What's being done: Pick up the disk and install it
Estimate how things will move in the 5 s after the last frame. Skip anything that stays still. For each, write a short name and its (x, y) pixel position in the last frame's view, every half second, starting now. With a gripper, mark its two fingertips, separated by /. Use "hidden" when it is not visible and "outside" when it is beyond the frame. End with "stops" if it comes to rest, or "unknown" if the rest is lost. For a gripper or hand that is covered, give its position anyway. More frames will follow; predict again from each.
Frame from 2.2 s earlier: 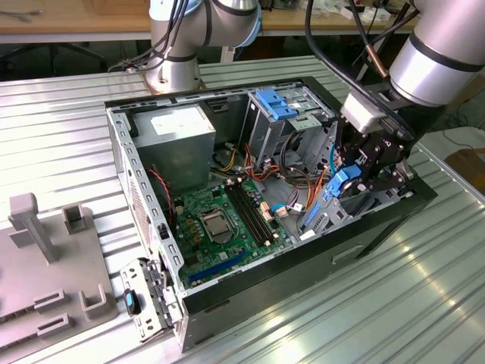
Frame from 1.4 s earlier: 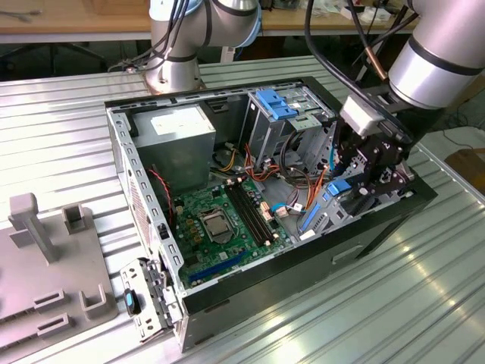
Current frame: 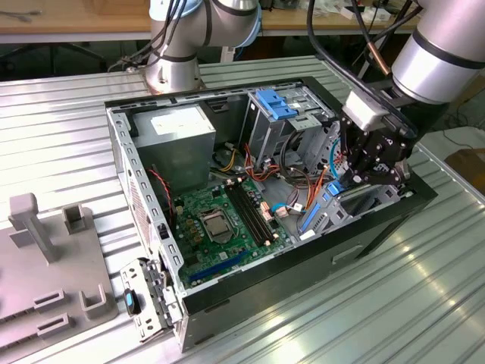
gripper: (348, 185)/(348, 185) (350, 184)/(350, 184) (358, 182)/(358, 182) (361, 180)/(361, 180) (365, 174)/(365, 175) (365, 174)/(365, 175) (365, 174)/(365, 175) (367, 174)/(367, 174) (373, 171)/(373, 172) (379, 169)/(380, 169) (376, 162)/(376, 162)

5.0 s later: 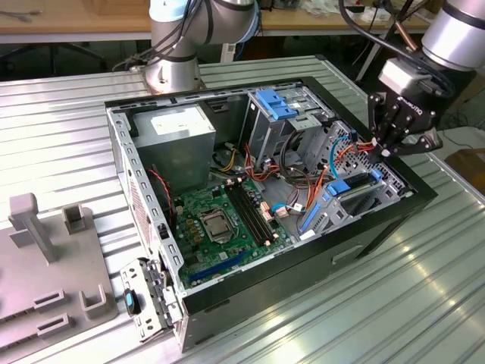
gripper: (376, 162)/(376, 162) (373, 156)/(373, 157) (370, 151)/(370, 151) (370, 149)/(371, 149) (371, 149)/(371, 149) (373, 148)/(373, 148) (375, 146)/(376, 146) (377, 145)/(377, 145) (378, 145)/(379, 145) stops

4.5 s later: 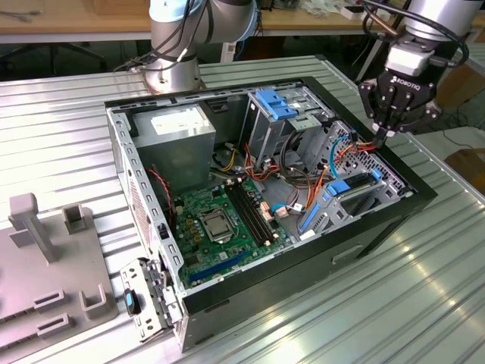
gripper: (379, 145)/(380, 145) (381, 145)/(382, 145) (381, 145)/(390, 147) (379, 143)/(393, 147) (378, 141)/(396, 144) (378, 140)/(396, 142) (378, 140)/(395, 141) (377, 139)/(394, 139) (376, 139)/(392, 137) (373, 141)/(388, 138) (373, 140)/(388, 136)

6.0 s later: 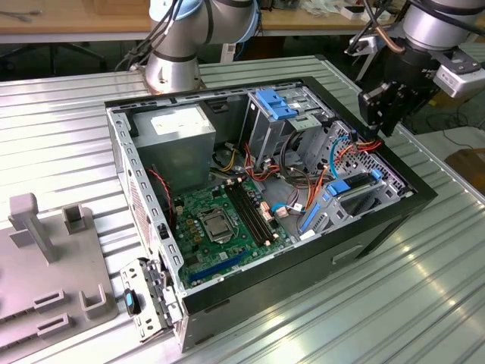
gripper: (372, 135)/(386, 132) (373, 137)/(387, 133) (373, 138)/(387, 134) (375, 141)/(389, 137) (374, 140)/(388, 137) (376, 139)/(386, 137) (376, 140)/(386, 137) (376, 140)/(386, 137) (379, 139)/(382, 138) (382, 134)/(386, 134) (383, 134)/(387, 134)

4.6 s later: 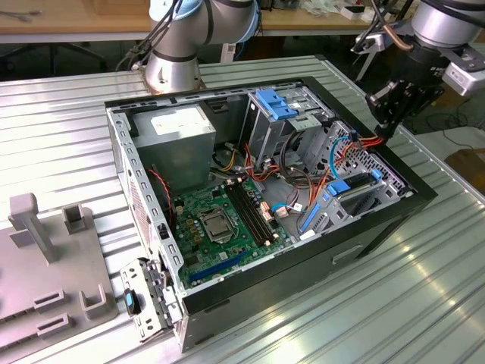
gripper: (383, 134)/(386, 133) (383, 135)/(387, 134) (384, 136)/(388, 135) (385, 137)/(389, 137) (386, 139)/(390, 139) (386, 140)/(390, 140) (387, 142)/(391, 142) (384, 143)/(389, 143) (384, 144)/(388, 144) stops

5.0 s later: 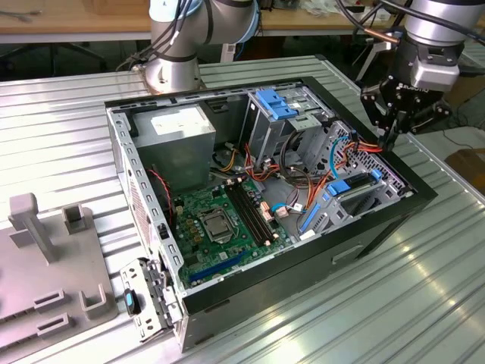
gripper: (385, 146)/(389, 147) (385, 147)/(389, 148) (384, 148)/(389, 149) (384, 149)/(389, 151) (384, 150)/(388, 152) (383, 152)/(387, 153) (383, 153)/(387, 155) (382, 154)/(386, 156) (380, 155)/(384, 157) (375, 156)/(379, 159) (371, 155)/(374, 157)

